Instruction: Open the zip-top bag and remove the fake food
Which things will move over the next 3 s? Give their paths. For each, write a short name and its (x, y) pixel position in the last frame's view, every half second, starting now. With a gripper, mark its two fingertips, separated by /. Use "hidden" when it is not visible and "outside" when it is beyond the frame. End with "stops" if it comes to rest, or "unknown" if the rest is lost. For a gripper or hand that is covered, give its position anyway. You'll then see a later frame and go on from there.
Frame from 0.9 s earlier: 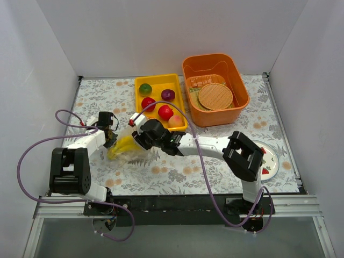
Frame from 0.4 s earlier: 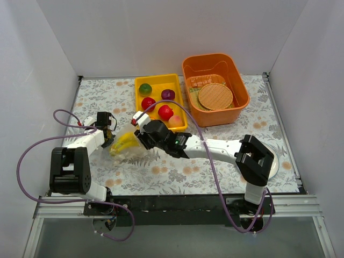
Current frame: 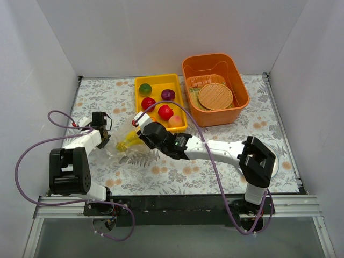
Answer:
yellow fake bananas: (133, 139) (142, 132) (150, 115) (155, 95) (161, 89) hidden (166, 92)
purple fake onion: (168, 95) (168, 95) hidden hidden (167, 101) (163, 101) (158, 99)
robot's left gripper: (101, 145)/(102, 144) (99, 145)/(100, 144) (96, 145)/(97, 144) (96, 140)/(97, 139) (97, 137)/(98, 136) (97, 134)/(100, 131) (97, 129)/(111, 115)
robot's right gripper: (146, 137)/(150, 133) (156, 131)/(160, 127) (166, 121)/(170, 117) (167, 95)/(172, 93) (170, 85)/(176, 83) (160, 87)/(175, 81) (161, 91)/(179, 84)

